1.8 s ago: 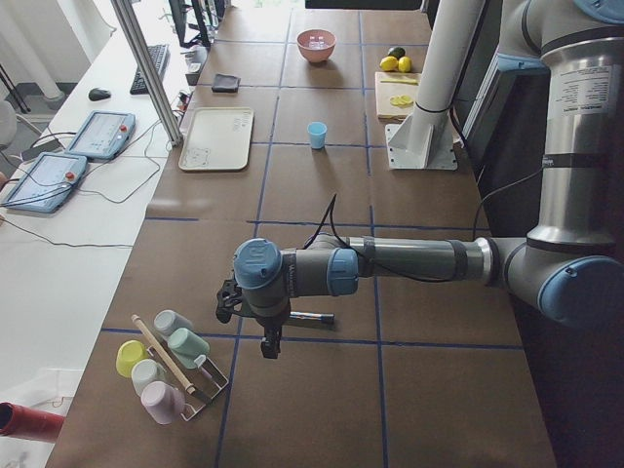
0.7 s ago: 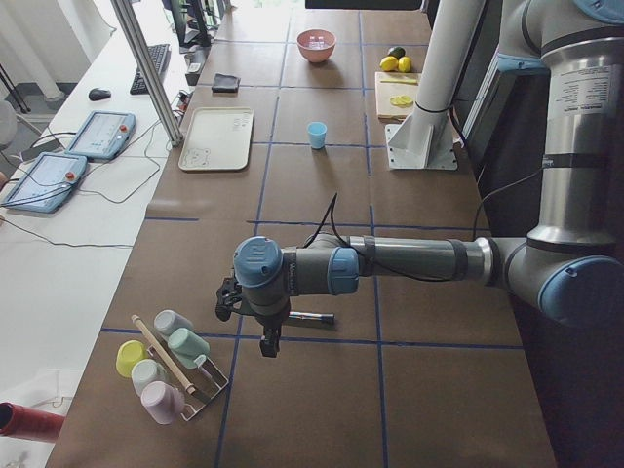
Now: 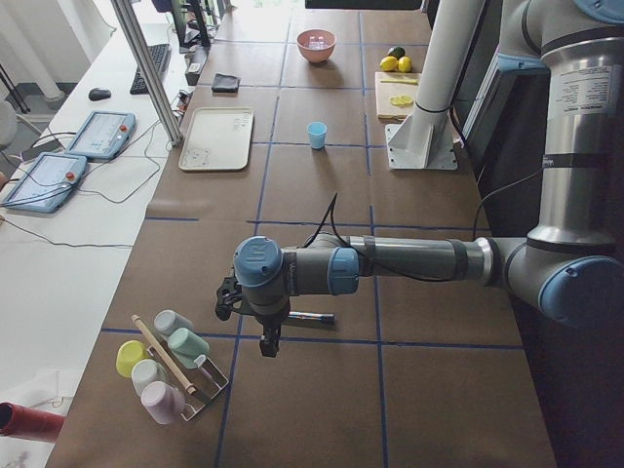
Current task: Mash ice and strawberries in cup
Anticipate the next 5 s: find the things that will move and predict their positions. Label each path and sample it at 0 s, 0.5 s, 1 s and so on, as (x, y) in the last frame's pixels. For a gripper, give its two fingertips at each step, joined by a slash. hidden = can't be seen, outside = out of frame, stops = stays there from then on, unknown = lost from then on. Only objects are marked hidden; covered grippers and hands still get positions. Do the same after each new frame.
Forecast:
robot's right gripper: (307, 7)/outside (309, 19)/(310, 11) (309, 28)/(310, 21) (307, 33)/(308, 27) (309, 38)/(309, 32) (309, 40)/(308, 34) stops

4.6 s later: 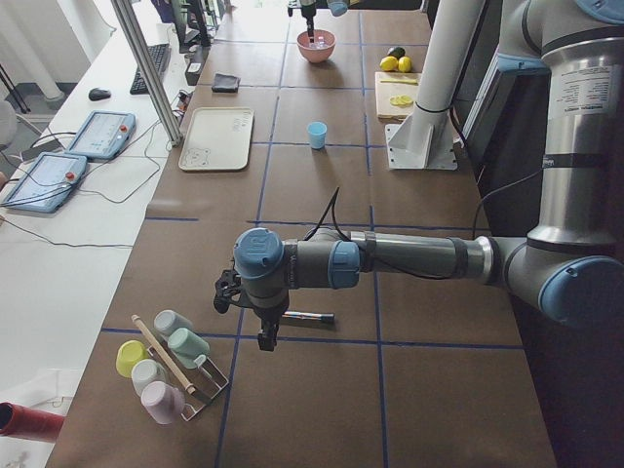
robot's left gripper: (273, 343)/(281, 307) (273, 343)/(281, 307) (274, 339)/(281, 303) (273, 337)/(280, 301) (271, 333)/(279, 298) (270, 331)/(278, 296) stops
robot's right gripper: (312, 43)/(312, 38) (310, 38)/(310, 36) (303, 23)/(303, 21) (289, 42)/(290, 39) (304, 82)/(305, 79) (315, 114)/(316, 111) (315, 124)/(316, 121) (315, 126)/(315, 123) (314, 128)/(316, 121) (314, 128)/(317, 119) (309, 122)/(313, 109)

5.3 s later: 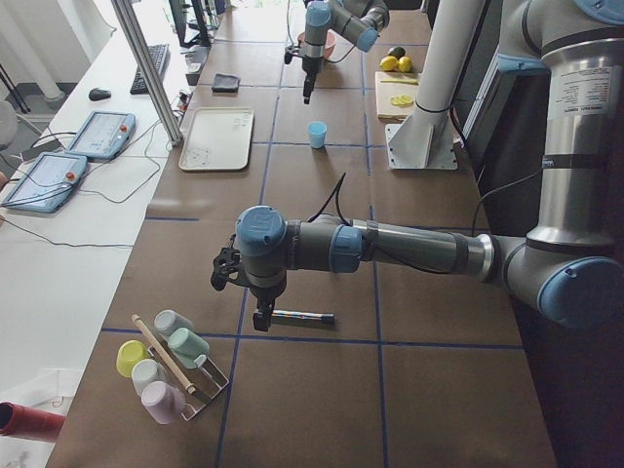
robot's left gripper: (267, 324)/(276, 289) (265, 319)/(275, 284) (266, 313)/(276, 279) (269, 312)/(278, 277) (269, 311)/(278, 276) stops
robot's right gripper: (306, 102)/(310, 90) (304, 57)/(305, 46) (310, 31)/(308, 21) (316, 32)/(314, 22) (318, 35)/(316, 26) (319, 37)/(318, 31) (319, 39)/(318, 33) (320, 40)/(319, 33) (321, 42)/(320, 35) stops

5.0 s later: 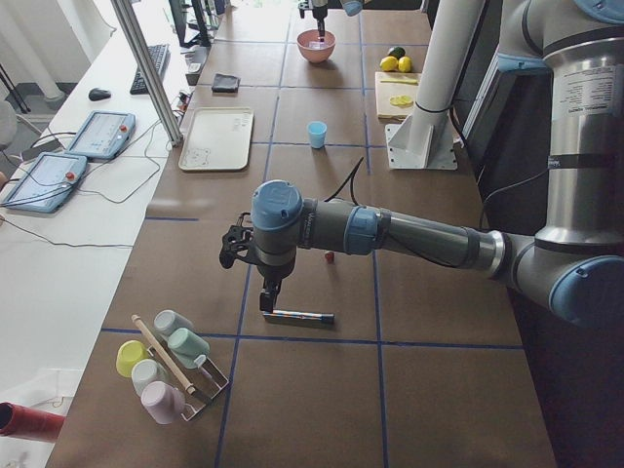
robot's right gripper: (321, 42)/(321, 39) (319, 30)/(319, 27) (305, 27)/(305, 25) (302, 67)/(303, 65) (316, 109)/(317, 105) (317, 122)/(317, 118) (315, 127)/(315, 123) (316, 128)/(317, 124) (317, 129)/(318, 124) (317, 131)/(318, 119) (317, 128)/(319, 113)

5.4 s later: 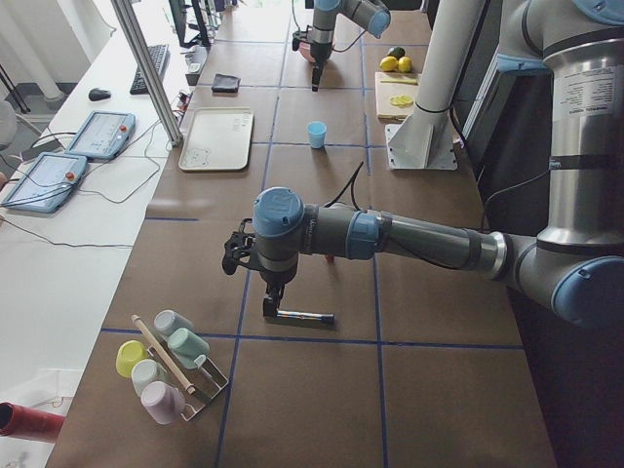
robot's right gripper: (315, 94)/(317, 81) (308, 50)/(310, 39) (312, 33)/(312, 24) (314, 29)/(313, 19) (314, 36)/(314, 27) (313, 42)/(313, 34) (315, 47)/(315, 40) (316, 48)/(316, 41) (316, 49)/(316, 43) (316, 47)/(316, 45) (316, 35)/(316, 33)

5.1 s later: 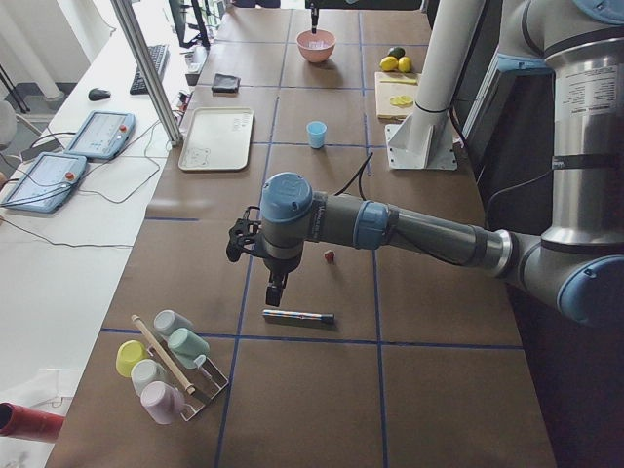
robot's left gripper: (276, 301)/(285, 267) (277, 302)/(285, 268) (277, 305)/(286, 271) (277, 306)/(286, 271) (278, 306)/(286, 272) (277, 306)/(285, 272) (277, 306)/(285, 271) (277, 304)/(285, 269) (277, 305)/(285, 270) (273, 289)/(283, 256) (290, 226)/(295, 198)
robot's right gripper: (313, 34)/(313, 32) (313, 68)/(313, 66) (321, 108)/(321, 105) (321, 123)/(321, 120) (318, 127)/(319, 123) (318, 128)/(319, 122) (317, 130)/(319, 115) (314, 117)/(317, 103) (315, 86)/(318, 74) (299, 42)/(302, 31) (292, 12)/(291, 1)

